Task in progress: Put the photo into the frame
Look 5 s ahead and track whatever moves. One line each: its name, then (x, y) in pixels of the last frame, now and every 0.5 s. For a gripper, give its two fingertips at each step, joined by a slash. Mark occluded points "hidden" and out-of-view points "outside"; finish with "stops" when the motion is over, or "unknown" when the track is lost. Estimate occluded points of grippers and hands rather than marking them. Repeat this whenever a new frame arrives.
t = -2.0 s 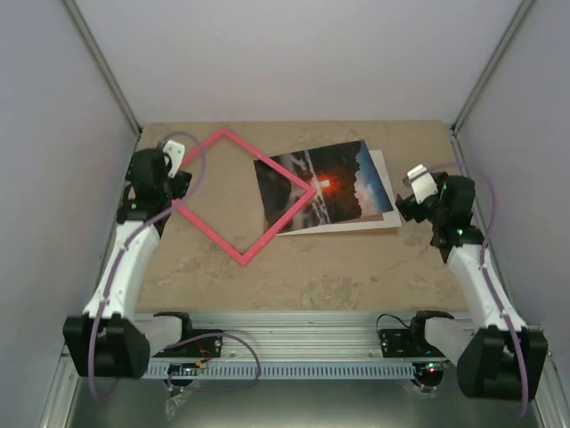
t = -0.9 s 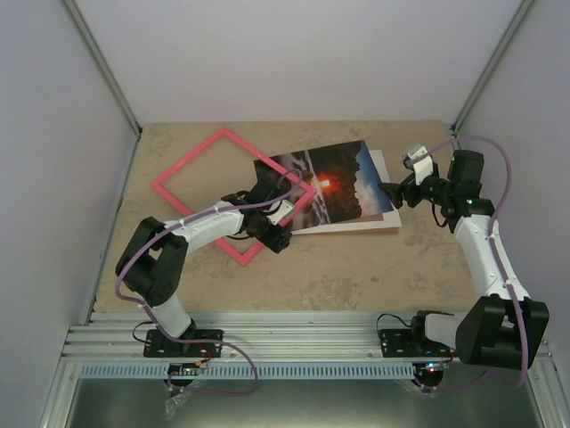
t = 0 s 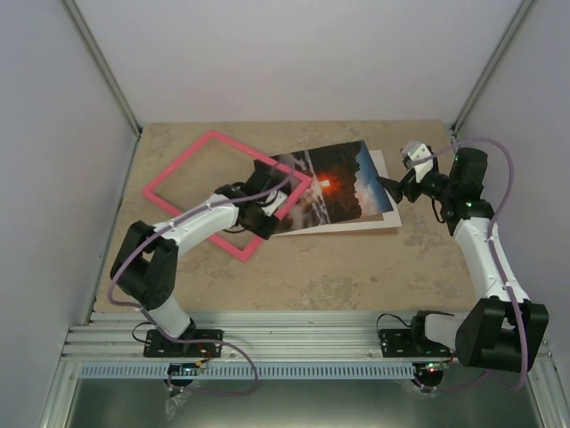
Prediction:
pink wooden picture frame: (228, 192) (260, 115) (300, 145) (305, 150) (311, 128) (331, 95) (326, 115) (320, 124) (294, 139) (232, 167) (199, 195)
robot's left gripper: (266, 226)/(271, 229) (272, 164)/(277, 169) (285, 189)/(286, 194) (288, 191)/(288, 196) (234, 97)/(262, 121) (197, 79)/(237, 88) (234, 113)/(265, 127) (244, 113)/(263, 123) (248, 126)/(253, 129) (155, 172)/(160, 171) (142, 188)/(147, 188)
robot's right gripper: (378, 178)/(402, 151) (375, 135)/(403, 102) (341, 107)/(368, 65) (344, 81)/(350, 72) (360, 74)/(368, 66) (394, 83)/(402, 83) (379, 130)/(385, 133) (374, 142)/(380, 145) (357, 139)/(378, 148) (348, 131)/(374, 130) (350, 138)/(376, 136)

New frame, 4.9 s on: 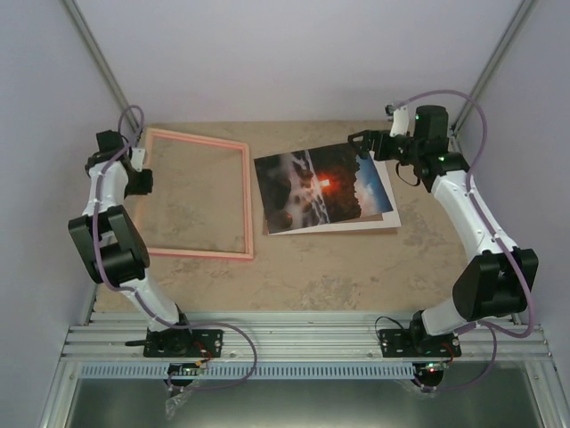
pink wooden picture frame: (195, 193) (225, 203) (231, 207) stops
sunset photo: (322, 186) (344, 187) (349, 188) stops
clear plastic sheet: (327, 191) (347, 191) (353, 191) (355, 191) (355, 191) (355, 191) (355, 191) (355, 191) (354, 190) (355, 189) (358, 187)
white mat border: (330, 192) (345, 191) (352, 191) stops
brown backing board: (328, 194) (345, 193) (352, 193) stops
robot's left gripper: (140, 188)/(146, 188) (175, 205)/(181, 205) (177, 209)/(190, 208) (204, 171)/(228, 181) (303, 196)/(314, 211) (314, 202)/(320, 211) stops
robot's right gripper: (350, 138)/(375, 136) (367, 142)/(392, 143) (387, 157)/(411, 157) (435, 195)/(454, 200) (431, 217)/(440, 224) (426, 218)/(433, 225) (423, 220)/(428, 227) (424, 222)/(426, 225) (425, 217)/(427, 220) (420, 214)/(423, 218) (424, 208)/(424, 208)

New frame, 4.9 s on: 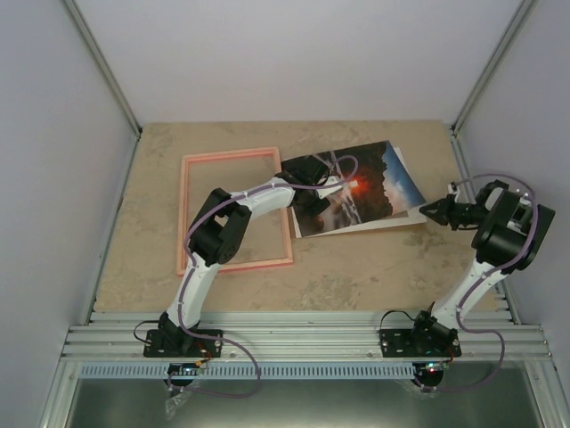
sunset photo: (352, 186) (367, 182) (381, 178) (377, 169) (369, 172) stops
clear plastic sheet: (355, 188) (378, 181) (400, 175) (429, 156) (460, 135) (447, 144) (419, 164) (381, 143) (371, 147) (338, 147) (299, 168)
robot's left gripper: (317, 199)/(324, 209) (314, 197)/(322, 207) (303, 190)/(320, 210) (297, 170)/(318, 190) (296, 160)/(319, 182) (279, 101)/(305, 128) (277, 139)/(294, 173) (317, 168)/(325, 207) (323, 172)/(323, 172) (288, 161)/(288, 161) (258, 193)/(258, 193)
robot's right gripper: (421, 210)/(422, 211) (447, 188)/(447, 189) (461, 171)/(462, 171) (476, 146)/(477, 145) (502, 119)/(503, 118) (491, 113)/(493, 111) (473, 110)/(474, 109) (458, 98)/(460, 97) (455, 96)/(456, 95) (422, 123)/(451, 107) (384, 140)/(405, 134)

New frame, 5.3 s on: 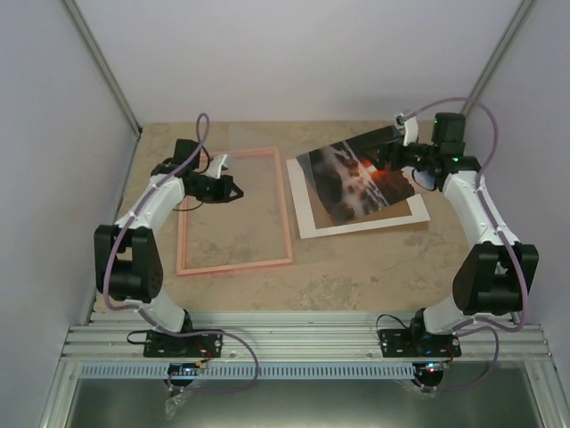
clear plastic sheet: (279, 185) (254, 203) (247, 205) (242, 206) (239, 207) stops
robot's left gripper: (242, 195)/(242, 195) (223, 203)/(223, 203) (209, 199)/(209, 199) (204, 201)/(204, 201) (200, 201)/(200, 201) (199, 202)/(199, 202) (197, 203)/(197, 203) (196, 203)/(196, 203) (196, 203)/(196, 203) (179, 197)/(202, 198) (160, 195)/(185, 195)
robot's right gripper: (361, 151)/(380, 144) (335, 181)/(349, 175) (324, 187)/(336, 181) (316, 193)/(329, 186) (314, 194)/(327, 187) stops

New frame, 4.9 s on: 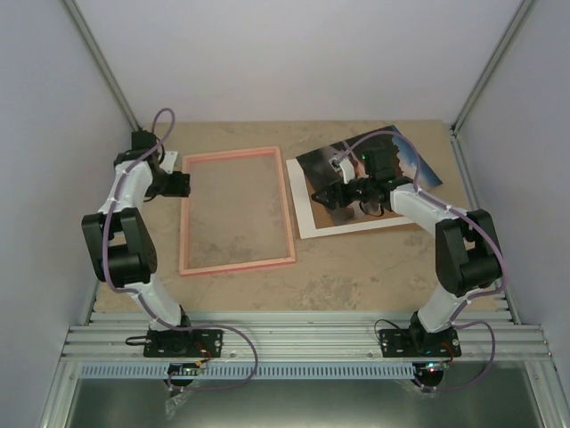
robot's left gripper: (162, 191)/(189, 192) (159, 213)/(183, 212) (159, 211)/(184, 210) (164, 213)/(188, 213) (162, 202)/(189, 203) (225, 172)/(246, 184) (306, 214)/(311, 235) (320, 223)/(322, 239) (325, 232)/(325, 235) (326, 230)/(327, 237) (327, 226)/(330, 238)
robot's right gripper: (312, 197)/(325, 190) (312, 196)/(325, 189) (311, 198)/(324, 191) (311, 198)/(324, 191) (312, 198)/(325, 190) (374, 181)/(390, 176) (409, 206)/(427, 207) (409, 207)/(427, 209) (409, 205)/(427, 207) (402, 205)/(422, 200) (399, 209)/(419, 202)

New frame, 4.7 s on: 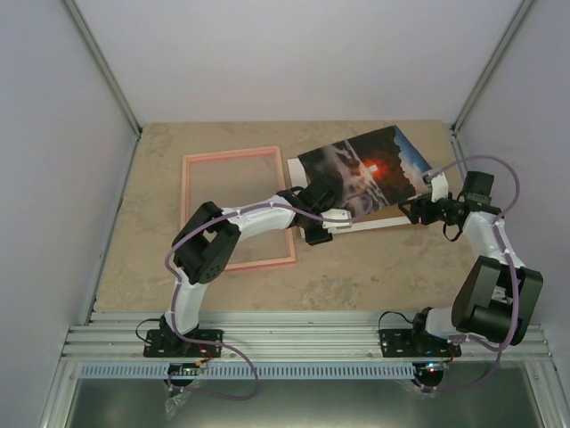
sunset photo: (369, 174) (370, 174) (371, 176) (377, 182) (384, 188) (371, 192) (371, 180) (373, 163) (372, 158) stops
white mat border: (357, 190) (358, 190) (359, 191) (364, 195) (371, 197) (362, 193) (362, 178) (355, 154) (338, 135) (305, 128) (266, 151)
robot's left gripper: (326, 223)/(329, 241) (329, 231)/(330, 234) (332, 235)/(332, 235) (336, 231)/(336, 231) (336, 223)/(337, 226) (276, 122)/(302, 145) (243, 127)/(275, 138) (237, 144)/(267, 151) (233, 144)/(259, 156) (194, 139)/(220, 143) (102, 152)/(128, 135)
robot's right gripper: (400, 205)/(419, 199) (400, 209)/(419, 202) (390, 218)/(409, 207) (363, 236)/(371, 217) (365, 227)/(365, 226) (368, 191)/(368, 190) (386, 166)/(387, 165) (397, 132)/(398, 131) (388, 129)/(389, 128) (360, 120)/(360, 119) (295, 121)/(295, 121)

